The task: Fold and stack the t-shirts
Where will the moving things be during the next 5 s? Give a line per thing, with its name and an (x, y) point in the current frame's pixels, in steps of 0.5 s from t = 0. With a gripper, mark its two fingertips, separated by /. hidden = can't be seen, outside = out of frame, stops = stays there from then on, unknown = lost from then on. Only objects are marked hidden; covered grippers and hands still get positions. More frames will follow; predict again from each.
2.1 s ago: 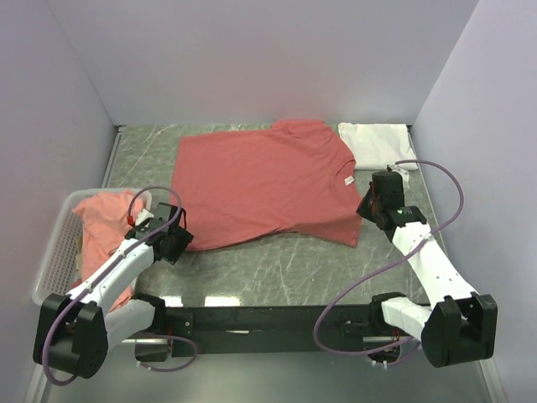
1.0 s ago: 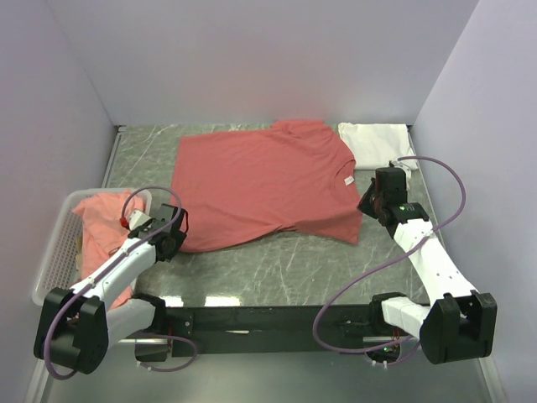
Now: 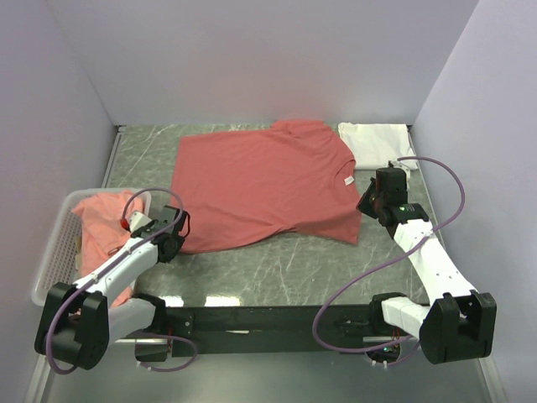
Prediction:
robot's left gripper: (169, 252)/(174, 244) (168, 254)/(173, 246) (170, 243)/(170, 243) (163, 237)/(163, 237) (167, 236)/(167, 236) (177, 211)/(177, 211) (172, 205)/(172, 205) (170, 197)/(171, 196) stops
robot's right gripper: (361, 203)/(361, 203) (360, 203)/(360, 203) (359, 205)/(359, 205) (359, 214)/(359, 214) (355, 218)/(355, 218) (340, 180)/(340, 180) (338, 159)/(338, 159) (337, 153)/(337, 153) (336, 151)/(336, 151) (335, 150)/(335, 150) (337, 147)/(337, 147)

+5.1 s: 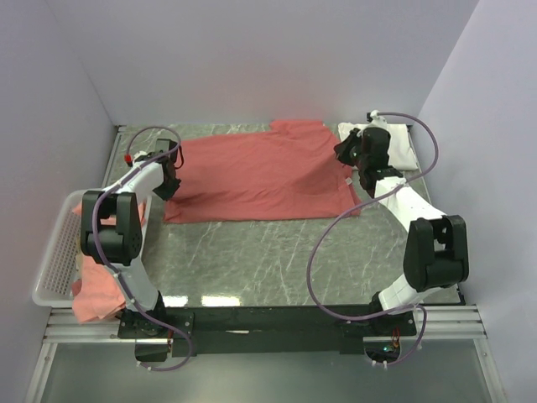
robot's left gripper: (167, 198)/(170, 195) (157, 196)/(169, 179) (170, 220)/(179, 208) (169, 220)/(177, 209) (170, 221)/(178, 210) (171, 220)/(180, 209) (170, 221)/(180, 208) (175, 220)/(181, 210) (177, 214)/(180, 208) (175, 213)/(179, 207) (175, 217)/(184, 203)
robot's right gripper: (336, 147)/(336, 147) (327, 144)/(346, 152) (332, 196)/(344, 203) (352, 199)/(361, 207) (350, 210)/(357, 215) (359, 206)/(360, 208) (354, 208)/(367, 218) (344, 206)/(350, 213) (350, 203)/(354, 208) (363, 209)/(367, 214) (367, 200)/(373, 209)

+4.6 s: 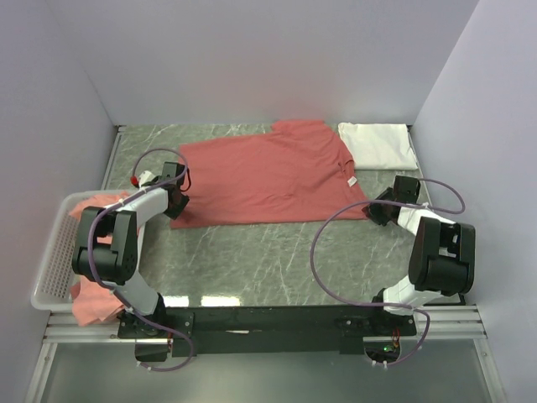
red t-shirt: (268, 176) (268, 176) (268, 176) (268, 176) (268, 176) (268, 176) (268, 177) (271, 194) (273, 205) stops
robot's left gripper: (175, 213)/(180, 206) (177, 218)/(185, 206) (176, 238)/(183, 225) (176, 233)/(181, 220) (176, 227)/(178, 221) (177, 224)/(177, 224) (173, 221)/(173, 221) (167, 241)/(167, 241) (167, 257)/(169, 252) (174, 220)/(186, 203) (258, 183)/(273, 176)
robot's right gripper: (364, 209)/(368, 214) (367, 199)/(374, 207) (362, 210)/(370, 219) (362, 209)/(370, 219) (362, 212)/(371, 222) (361, 211)/(367, 218) (365, 214)/(365, 214) (375, 229)/(375, 229) (373, 242)/(380, 254) (372, 219)/(388, 237) (343, 187)/(359, 198)

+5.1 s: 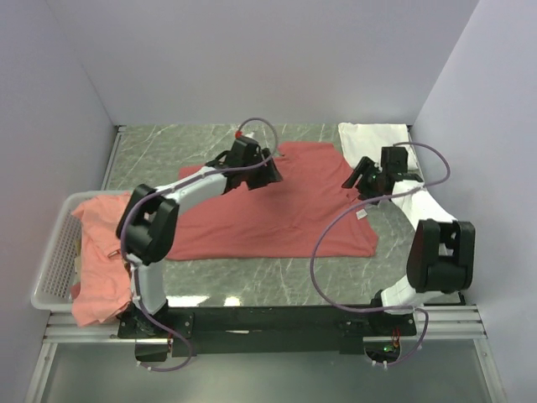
robot's left gripper: (267, 183)/(281, 178) (296, 197)/(309, 194) (306, 203)/(317, 201) (311, 205)/(318, 204) (313, 216)/(319, 216) (319, 217)/(324, 216) (309, 207)/(318, 207) (312, 209)/(316, 209) (318, 222)/(320, 223) (322, 224)/(324, 225) (308, 227)/(313, 227)
robot's right gripper: (342, 186)/(358, 196) (341, 188)/(350, 194) (342, 193)/(347, 196) (343, 195)/(343, 195) (346, 201)/(346, 201) (347, 216)/(347, 216) (348, 224)/(348, 224) (346, 214)/(356, 220) (347, 208)/(357, 215) (344, 209)/(354, 216) (336, 199)/(347, 206)

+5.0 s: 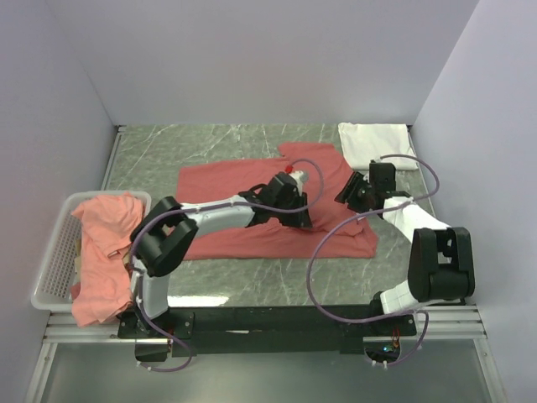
robot's left gripper: (306, 224)/(312, 224) (282, 208)/(287, 207) (286, 208)/(291, 207) (303, 209)/(309, 208) (312, 223)/(318, 223) (306, 231)/(312, 231) (302, 224)/(308, 224) (299, 220)/(305, 219) (302, 215)/(308, 214) (298, 204)/(305, 203) (275, 211)/(283, 209)
robot's right gripper: (335, 199)/(347, 206) (316, 206)/(327, 209) (316, 221)/(320, 222) (317, 234)/(318, 234) (327, 204)/(332, 206) (327, 206)/(339, 211) (322, 211)/(331, 214) (320, 220)/(326, 222) (322, 233)/(323, 233) (316, 210)/(317, 210) (309, 197)/(310, 197)

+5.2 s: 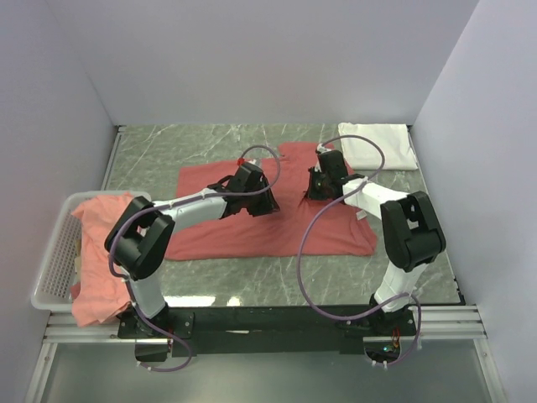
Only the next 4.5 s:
red t-shirt: (274, 205) (274, 205) (274, 205) (274, 205) (278, 208) (283, 216) stops
robot's left gripper: (272, 211)/(279, 208) (262, 213)/(269, 210) (236, 219)/(243, 215) (220, 230)/(227, 225) (217, 240)/(224, 233) (210, 252)/(218, 244) (197, 166)/(204, 157) (189, 176)/(197, 170) (187, 181)/(195, 174) (194, 182)/(196, 181)
robot's right gripper: (306, 195)/(307, 195) (303, 195)/(320, 197) (321, 221)/(341, 234) (344, 218)/(359, 237) (358, 217)/(369, 239) (365, 229)/(375, 253) (352, 162)/(371, 178) (325, 167)/(344, 177) (315, 170)/(335, 178) (314, 175)/(332, 183)

